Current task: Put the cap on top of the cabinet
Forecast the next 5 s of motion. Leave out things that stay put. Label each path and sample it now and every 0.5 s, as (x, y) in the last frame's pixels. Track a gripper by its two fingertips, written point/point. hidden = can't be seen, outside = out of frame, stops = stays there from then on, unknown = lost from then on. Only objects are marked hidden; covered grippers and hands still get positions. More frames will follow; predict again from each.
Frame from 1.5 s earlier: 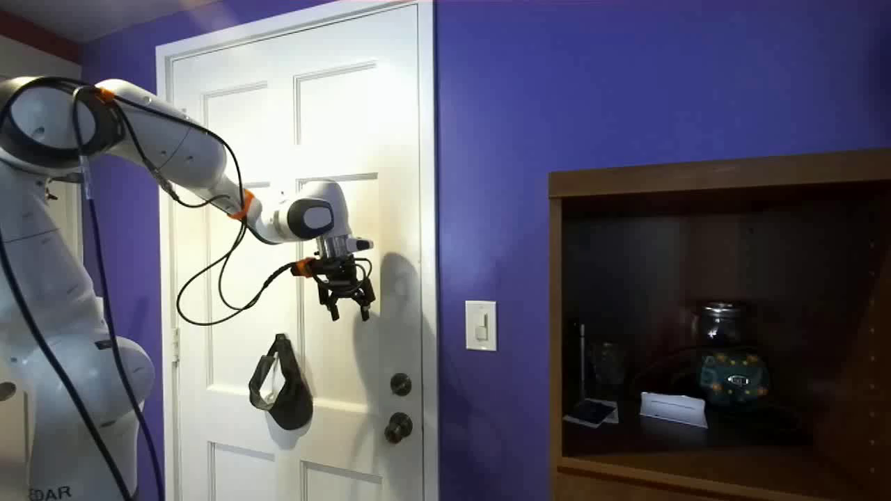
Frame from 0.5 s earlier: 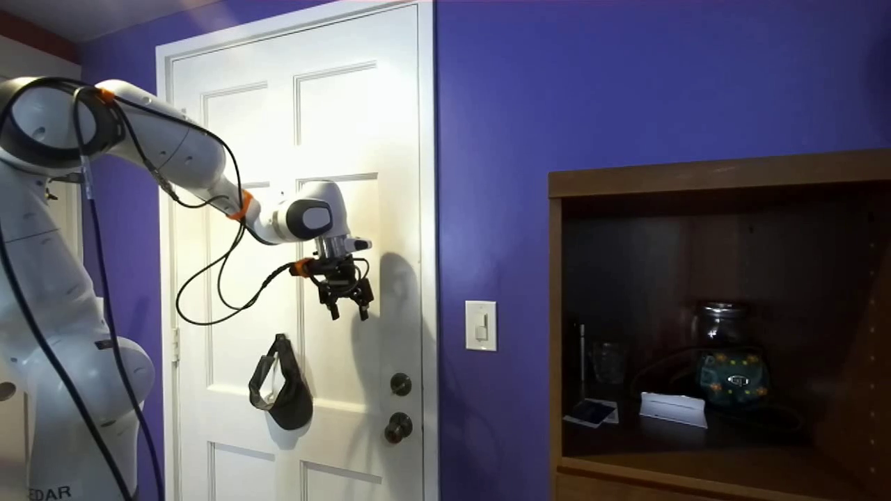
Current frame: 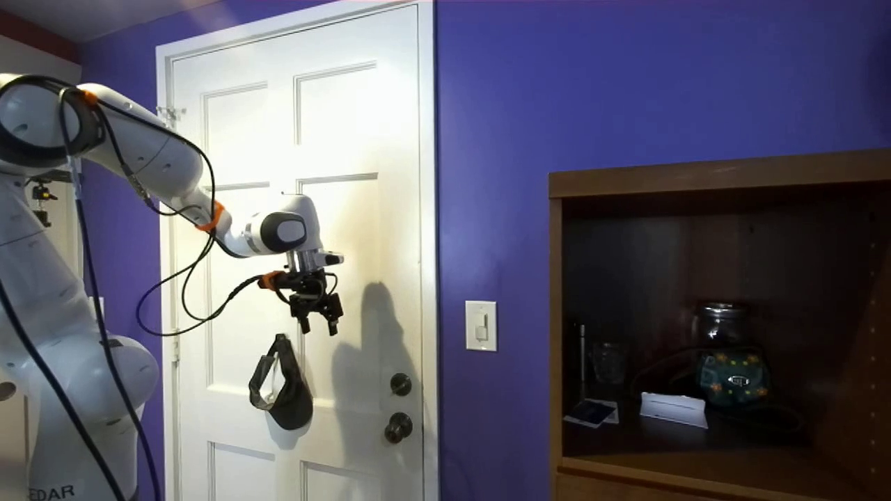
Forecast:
gripper: (334, 333)/(309, 332) (333, 335)/(307, 334) (315, 340)/(289, 339) (278, 343)/(254, 343) (270, 346)/(245, 345) (275, 342)/(250, 340) (283, 347)/(258, 345) (289, 349)/(264, 349) stops

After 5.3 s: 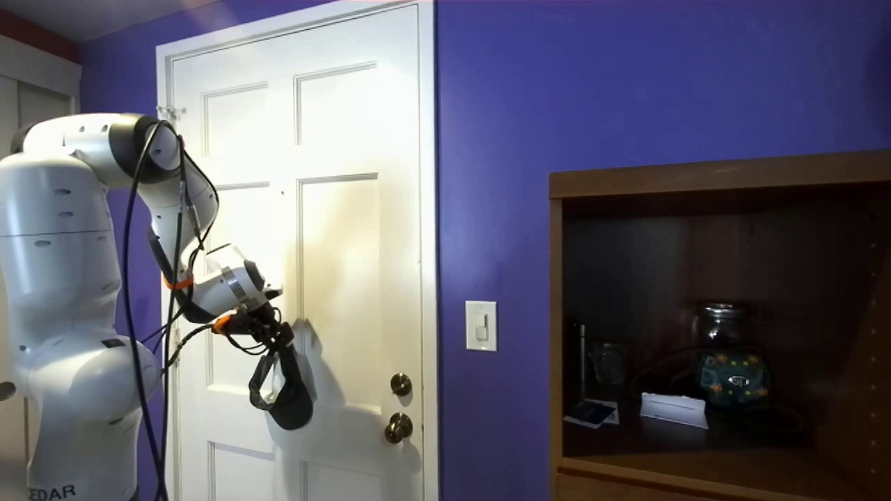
black cap: (283, 385) (284, 386) (285, 387) (286, 386) (288, 383) (287, 379) (280, 375) (277, 370) (285, 362) (299, 355) (302, 356)
gripper: (290, 351)/(274, 350) (284, 354)/(280, 353) (283, 351)/(283, 351) (283, 350)/(283, 350) (282, 343)/(282, 343) (279, 337)/(278, 337) (271, 330)/(270, 330) (264, 326)/(264, 326) (277, 313)/(277, 313) (295, 305)/(295, 305) (295, 306)/(294, 306)

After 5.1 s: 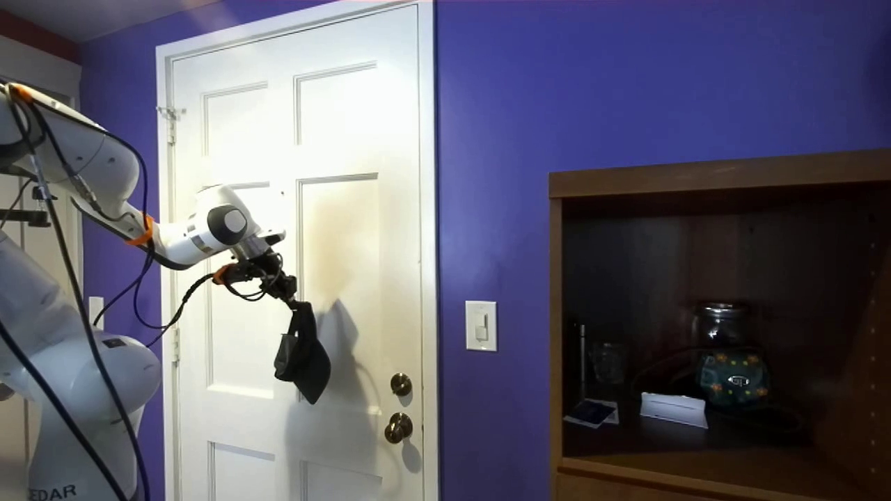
black cap: (302, 356) (344, 343) (386, 327) (414, 316) (438, 306) (443, 296) (477, 254) (515, 219) (539, 198) (541, 199) (546, 223)
gripper: (296, 307)/(295, 307) (338, 295)/(338, 295) (381, 275)/(381, 275) (418, 258)/(418, 258) (431, 250)/(431, 249) (437, 241)/(437, 241) (469, 190)/(469, 190) (506, 148)/(506, 148) (540, 128)/(540, 128) (544, 129)/(544, 129) (560, 157)/(561, 156)

